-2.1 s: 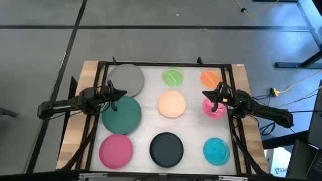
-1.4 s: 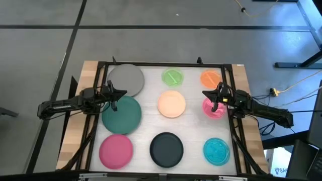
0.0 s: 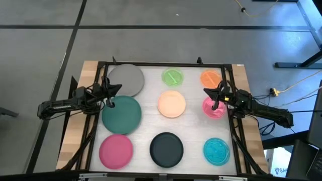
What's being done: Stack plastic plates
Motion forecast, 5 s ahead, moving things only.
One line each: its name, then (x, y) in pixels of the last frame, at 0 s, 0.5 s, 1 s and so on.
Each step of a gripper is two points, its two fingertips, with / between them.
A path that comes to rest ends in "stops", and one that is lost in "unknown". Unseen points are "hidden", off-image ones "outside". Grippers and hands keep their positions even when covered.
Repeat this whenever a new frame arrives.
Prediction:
robot's left gripper: (122, 85)/(122, 85) (124, 88)/(124, 88) (128, 91)/(128, 91) (131, 92)/(131, 92) (133, 93)/(133, 93) (139, 89)/(139, 89) (146, 90)/(146, 90) (147, 91)/(147, 92) (138, 100)/(137, 106) (139, 100)/(138, 105) (136, 104)/(136, 106)
robot's right gripper: (204, 90)/(204, 89) (201, 89)/(201, 89) (189, 88)/(189, 88) (181, 94)/(181, 94) (172, 100)/(172, 100) (167, 101)/(167, 101) (169, 103)/(169, 103) (170, 117)/(170, 117) stops

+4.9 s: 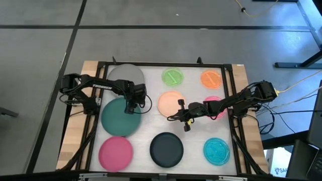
large dark teal plate: (121, 117) (129, 121) (134, 96) (129, 78) (126, 81) (130, 89) stops
robot's left gripper: (137, 103)/(136, 106) (136, 102)/(136, 102) (133, 80)/(133, 80) (112, 61)/(113, 61) (113, 69)/(114, 70) (119, 75)/(119, 75) (119, 73)/(121, 76) (148, 88)/(149, 92) (160, 107)/(160, 111) (162, 109)/(162, 113) (159, 117)/(159, 121)

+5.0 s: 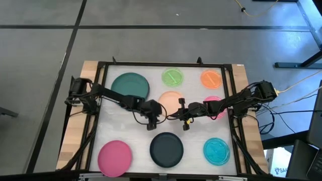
black plate: (167, 150) (167, 150) (167, 150) (166, 149) (162, 149) (151, 124) (134, 89) (127, 85) (127, 89) stops
robot's left gripper: (159, 117)/(159, 121) (159, 127)/(160, 131) (161, 131)/(161, 135) (160, 134)/(160, 137) (160, 134)/(160, 134) (151, 113)/(151, 113) (123, 74)/(123, 74) (117, 75)/(118, 75) (119, 75)/(120, 77) (136, 79)/(139, 83) (159, 101)/(159, 107)

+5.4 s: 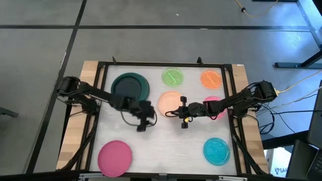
magenta plate: (115, 158) (115, 158) (115, 158) (115, 158) (120, 153) (125, 133) (125, 97) (126, 86) (127, 90) stops
robot's left gripper: (154, 119)/(153, 124) (128, 138)/(128, 142) (125, 140)/(125, 144) (122, 140)/(122, 144) (122, 140)/(122, 140) (125, 117)/(126, 117) (118, 76)/(118, 77) (117, 77)/(118, 77) (116, 76)/(118, 78) (148, 90)/(148, 94) (163, 102)/(163, 106)

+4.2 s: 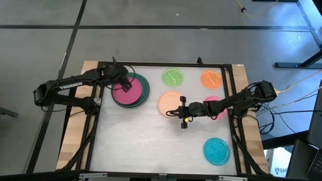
peach plate: (172, 104) (172, 104) (172, 104) (172, 104) (172, 104) (170, 104) (164, 99) (153, 90) (133, 87) (130, 89) (130, 93)
robot's left gripper: (126, 76)/(129, 79) (155, 97)/(155, 101) (166, 106)/(166, 110) (170, 107)/(170, 111) (168, 114)/(168, 117) (166, 114)/(165, 117) (166, 113)/(166, 113) (155, 102)/(155, 102) (138, 96)/(138, 97) (135, 99)/(135, 100) (138, 100)/(139, 104)
robot's right gripper: (170, 113)/(170, 113) (170, 113)/(170, 113) (169, 113)/(169, 113) (181, 106)/(181, 105) (188, 109)/(188, 109) (188, 108)/(188, 108) (188, 108)/(188, 108) (188, 108)/(188, 108) (188, 108)/(188, 108) (188, 108)/(188, 108) (188, 105)/(188, 104)

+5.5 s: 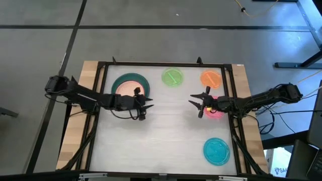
small lime green plate: (173, 77) (173, 77) (173, 77) (173, 78) (173, 78) (173, 79) (174, 85) (175, 90) stops
robot's left gripper: (153, 100)/(154, 105) (166, 94)/(167, 99) (170, 84)/(171, 88) (169, 83)/(169, 87) (174, 80)/(174, 83) (173, 80)/(174, 83) (175, 90)/(175, 93) (174, 98)/(174, 101) (174, 99)/(174, 102) (174, 99)/(174, 99) (172, 98)/(172, 99)

